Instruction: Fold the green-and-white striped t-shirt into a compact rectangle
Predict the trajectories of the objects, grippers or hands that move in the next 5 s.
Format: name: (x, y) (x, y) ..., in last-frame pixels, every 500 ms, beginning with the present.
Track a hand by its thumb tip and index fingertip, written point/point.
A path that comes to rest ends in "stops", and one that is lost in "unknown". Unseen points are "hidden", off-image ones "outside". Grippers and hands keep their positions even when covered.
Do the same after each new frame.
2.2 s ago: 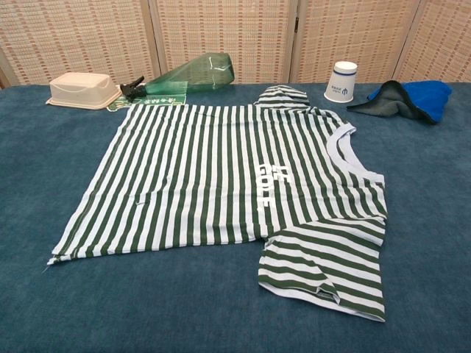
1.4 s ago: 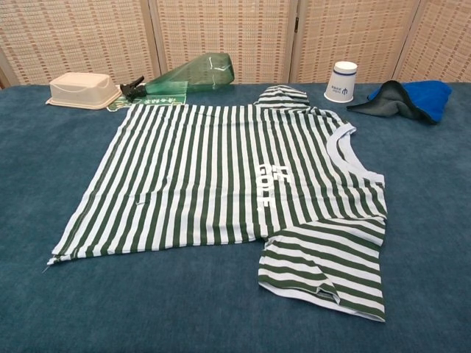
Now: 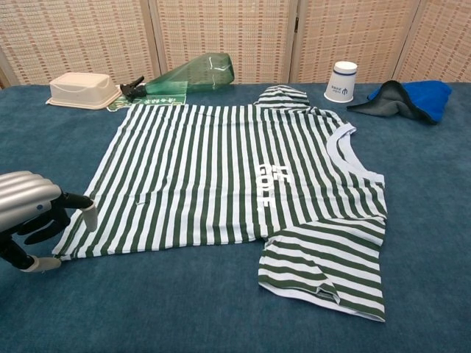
left robot hand: (60, 263)/(92, 230) (64, 270)/(97, 237) (70, 258)/(100, 226) (77, 241)/(99, 226) (85, 226)/(97, 224) (87, 220)/(96, 221) (86, 220)/(96, 221) (86, 221)/(95, 221) (84, 221)/(94, 222) (74, 215)/(85, 214) (13, 215)/(29, 214)
right robot hand: outside outside outside outside outside (470, 190)/(442, 160) (442, 208)/(419, 182) (398, 233)/(383, 212) (375, 232)/(360, 218) (372, 225)/(360, 221) (419, 215)/(399, 206)

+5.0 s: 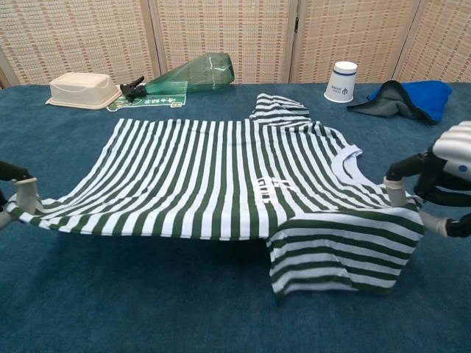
green-and-white striped t-shirt: (237, 193) (249, 225) (247, 242) (230, 230) (234, 218) (238, 210) (237, 204) (236, 202) (235, 200) (232, 198) (231, 198)
left robot hand: (13, 215)/(29, 214) outside outside (0, 225)/(0, 213) (50, 178)/(59, 179) (86, 159)/(96, 161) (104, 147)/(115, 147) (108, 142)/(120, 144) (106, 139)/(119, 140) (98, 130)/(122, 113) (86, 123)/(113, 95)
right robot hand: (419, 215)/(399, 206) (470, 259)/(461, 248) (470, 283)/(470, 268) (445, 230)/(425, 220) (402, 204)/(383, 190) (386, 187)/(371, 173) (374, 173)/(359, 160) (368, 168)/(353, 154) (364, 163)/(350, 150) (358, 159)/(344, 145) (353, 166)/(324, 132)

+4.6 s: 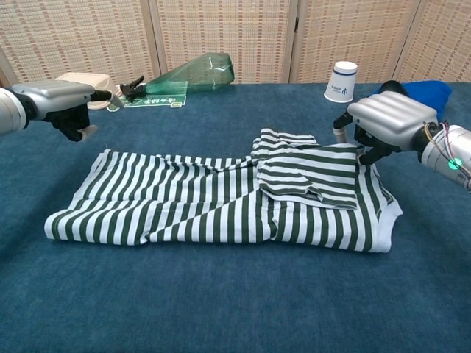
left robot hand: (96, 128)/(122, 107) (84, 122)/(110, 93) (69, 113)/(95, 79) (63, 117)/(90, 83) (57, 120)/(84, 87) (52, 122)/(79, 89) (36, 118)/(64, 82) (16, 123)/(50, 83) (5, 130)/(37, 90) (0, 138)/(29, 98) (0, 145)/(25, 106)
right robot hand: (357, 158)/(343, 144) (352, 168)/(319, 129) (354, 162)/(317, 93) (364, 210)/(347, 186) (352, 212)/(341, 201) (347, 204)/(341, 200) (334, 145)/(330, 141) (315, 110)/(311, 105) (306, 109)/(298, 97) (299, 121)/(286, 101) (289, 138)/(275, 119)

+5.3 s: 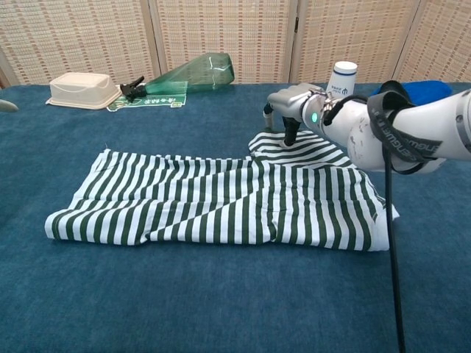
left robot hand: (0, 149)/(18, 110) (0, 154)/(13, 115) (0, 157)/(6, 118) outside (0, 158)/(2, 118) outside (0, 168)/(3, 129) outside outside outside (0, 172)/(4, 138)
right robot hand: (281, 143)/(269, 131) (276, 139)/(267, 131) (276, 137)/(270, 130) (279, 131)/(274, 124) (273, 129)/(269, 121) (286, 144)/(279, 133) (305, 184)/(277, 154) (310, 171)/(273, 124) (305, 133)/(277, 108) (307, 133)/(288, 138) (332, 156)/(313, 168)

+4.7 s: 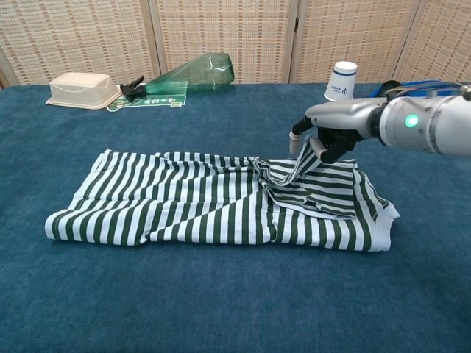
left robot hand: outside (0, 172)/(4, 138) (0, 170)/(18, 137) (7, 170)/(37, 138) (42, 174)/(72, 149) (64, 183)/(92, 162) (73, 190)/(104, 171) (85, 192)/(119, 173) (89, 190)/(113, 178) (92, 188)/(104, 184) (89, 182)/(95, 179)
right robot hand: (311, 140)/(294, 153) (347, 166)/(326, 179) (386, 127)/(355, 137) (428, 104)/(390, 106) (464, 127)/(431, 111) (470, 132)/(442, 113) (470, 135)/(447, 115) (470, 135)/(455, 114) (470, 137)/(459, 115) stops

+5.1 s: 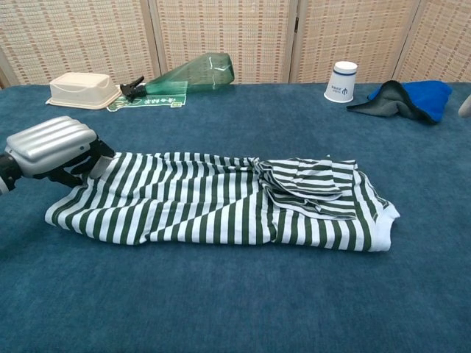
green-and-white striped t-shirt: (225, 200) (220, 201) (182, 201) (145, 200) (127, 197) (145, 193) (180, 196) (194, 200) stops
left robot hand: (88, 181)/(93, 177) (77, 176)/(82, 172) (29, 169)/(37, 163) outside outside (80, 134)/(90, 130) (172, 132)/(183, 127) (225, 162)/(234, 155) (244, 171)/(249, 163) (247, 182)/(279, 103) (218, 176)/(257, 98)

